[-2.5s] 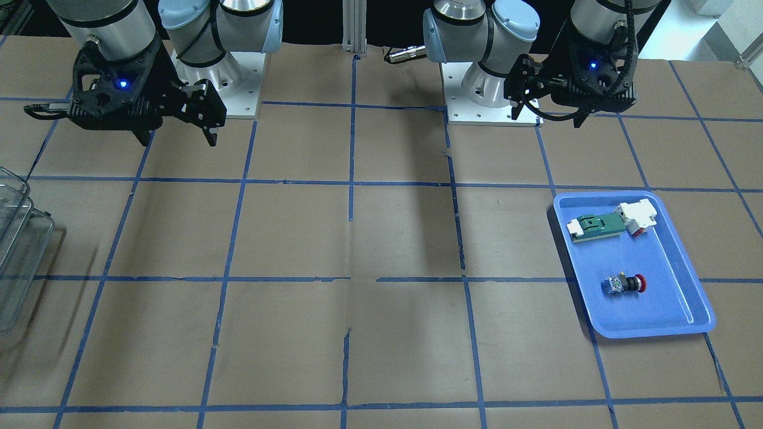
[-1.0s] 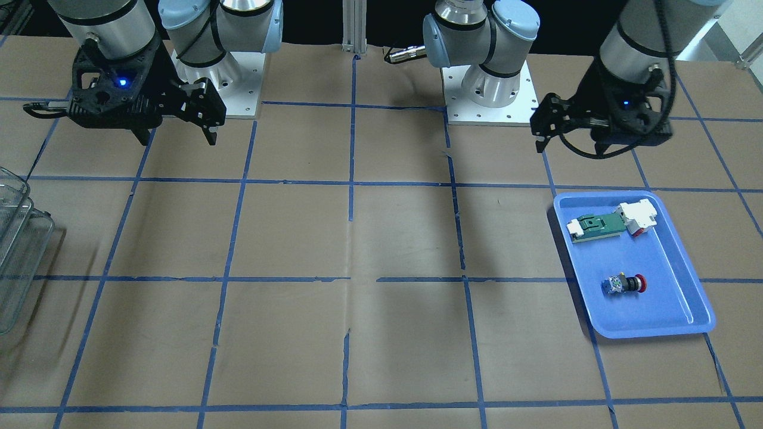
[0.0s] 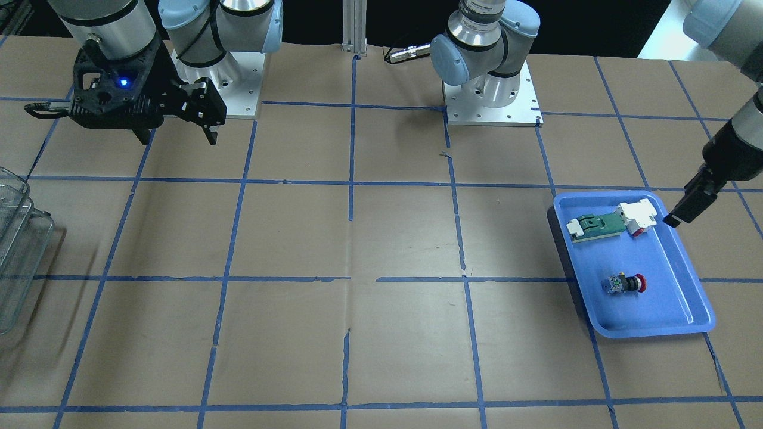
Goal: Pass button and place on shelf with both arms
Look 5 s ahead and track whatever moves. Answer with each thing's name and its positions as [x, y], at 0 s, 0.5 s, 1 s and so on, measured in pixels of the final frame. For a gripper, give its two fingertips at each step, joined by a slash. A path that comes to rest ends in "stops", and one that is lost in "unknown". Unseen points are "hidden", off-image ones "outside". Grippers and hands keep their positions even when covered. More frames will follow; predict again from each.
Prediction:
red-capped push button: [625, 284] [625, 284] [625, 284] [625, 284] [625, 284] [625, 284] [625, 284] [625, 279] [623, 273] [591, 262] [480, 240]
robot's left gripper: [687, 193]/[667, 223] [698, 221]/[696, 257] [671, 245]/[685, 283] [653, 255]/[672, 294] [637, 264]/[655, 302] [629, 267]/[646, 305] [626, 270]/[641, 304] [627, 277]/[634, 294] [627, 268]/[635, 286] [576, 257]/[583, 277] [476, 235]/[481, 256]

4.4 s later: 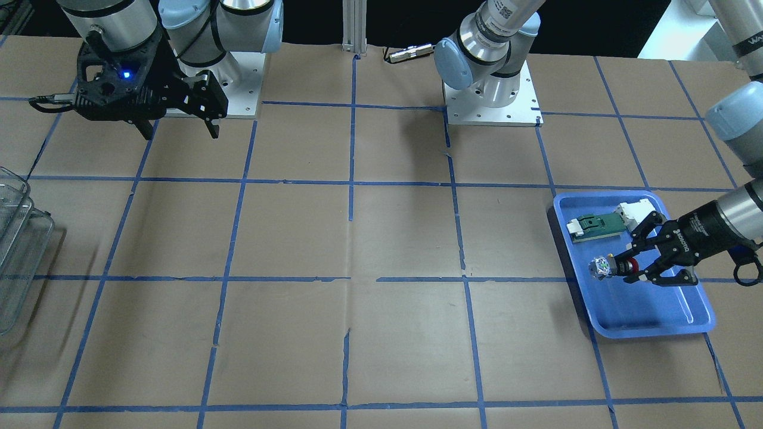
red-capped push button: [614, 267] [503, 245] [396, 222] [343, 201] [295, 181] [284, 170] [276, 161] [269, 147] [263, 132] [260, 122] [260, 116]
robot's left gripper: [595, 260]/[603, 279] [496, 240]/[501, 261] [409, 218]/[412, 240] [345, 197]/[347, 219] [309, 175]/[310, 196] [297, 163]/[298, 184] [292, 157]/[293, 178] [284, 144]/[285, 165] [279, 128]/[280, 150] [279, 119]/[279, 140] [279, 116]/[279, 137]
robot's right gripper: [212, 134]/[150, 136] [205, 130]/[142, 139] [193, 128]/[133, 152] [194, 113]/[145, 153] [206, 100]/[178, 149] [213, 101]/[201, 150] [233, 99]/[225, 148] [246, 103]/[237, 152] [257, 106]/[247, 156] [261, 107]/[252, 156] [263, 103]/[255, 147]

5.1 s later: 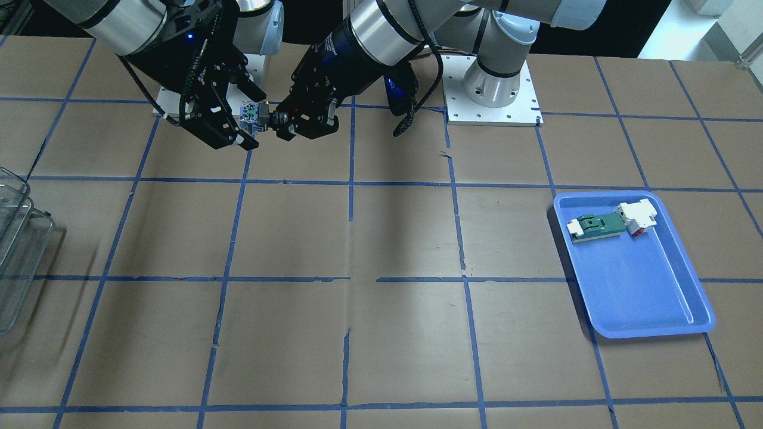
red-capped push button: [260, 116] [259, 111] [258, 107] [258, 103] [222, 119] [186, 136] [159, 149] hidden hidden hidden hidden
robot's left gripper: [279, 116]/[279, 137] [275, 110]/[276, 132] [275, 107]/[276, 129] [276, 108]/[277, 130] [279, 94]/[282, 137] [298, 106]/[300, 149] [392, 165]/[395, 206] [519, 184]/[505, 219] [578, 157]/[544, 182] [593, 148]/[541, 155] [564, 134]/[510, 129]
robot's right gripper: [263, 101]/[255, 146] [263, 90]/[256, 131] [264, 102]/[261, 124] [265, 101]/[261, 123] [264, 100]/[260, 121] [224, 116]/[218, 138] [104, 162]/[91, 184] outside outside outside outside

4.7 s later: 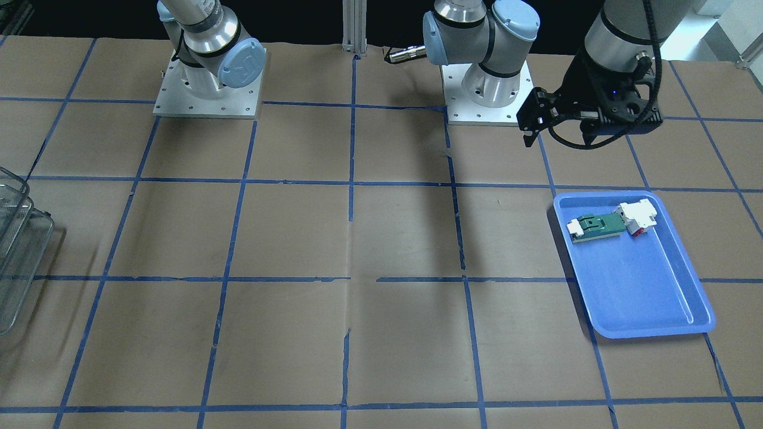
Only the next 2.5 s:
robot's left gripper: [582, 142]/[528, 144] [561, 132]/[507, 124] stops
robot's right gripper: outside outside [55, 167]/outside [177, 162]/[117, 196] [193, 166]/[124, 182] [191, 161]/[124, 167]

